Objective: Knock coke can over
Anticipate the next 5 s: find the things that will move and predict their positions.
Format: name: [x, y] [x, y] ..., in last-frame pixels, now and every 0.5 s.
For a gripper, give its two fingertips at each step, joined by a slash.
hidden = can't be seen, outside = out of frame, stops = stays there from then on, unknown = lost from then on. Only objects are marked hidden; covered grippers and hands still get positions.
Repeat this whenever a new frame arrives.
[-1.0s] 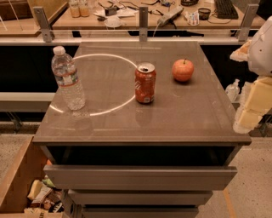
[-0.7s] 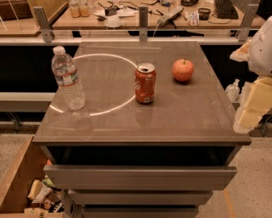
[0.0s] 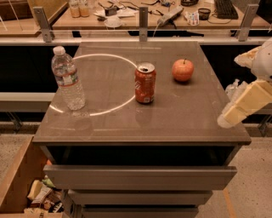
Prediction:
red coke can: [145, 83] [145, 83] [145, 83] [145, 83] [145, 83] [145, 83] [145, 83] [144, 83] [136, 84] [137, 75] [139, 65]
robot gripper: [221, 123]/[235, 60] [202, 119]/[229, 65] [175, 115]/[210, 64] [167, 112]/[208, 66] [159, 109]/[205, 68] [146, 108]/[191, 70] [134, 106]/[178, 72] [129, 96]/[157, 74] [126, 87]/[138, 75] [129, 82]/[138, 65] [131, 76]/[138, 54]

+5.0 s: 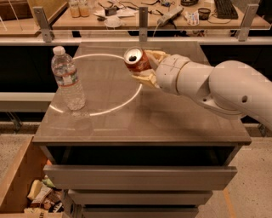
red coke can: [139, 65] [140, 61] [141, 57] [144, 50] [146, 54] [143, 66] [139, 80] [136, 90] [134, 99] [127, 99] [121, 100]
robot gripper: [131, 76]/[138, 54] [134, 73]/[137, 50] [136, 71]/[136, 46] [140, 64]/[138, 39] [145, 68]/[138, 44] [146, 80]/[134, 58] [143, 92]/[128, 72] [141, 102]/[125, 82] [141, 109]/[122, 89] [160, 106]/[133, 66] [179, 103]/[144, 42]

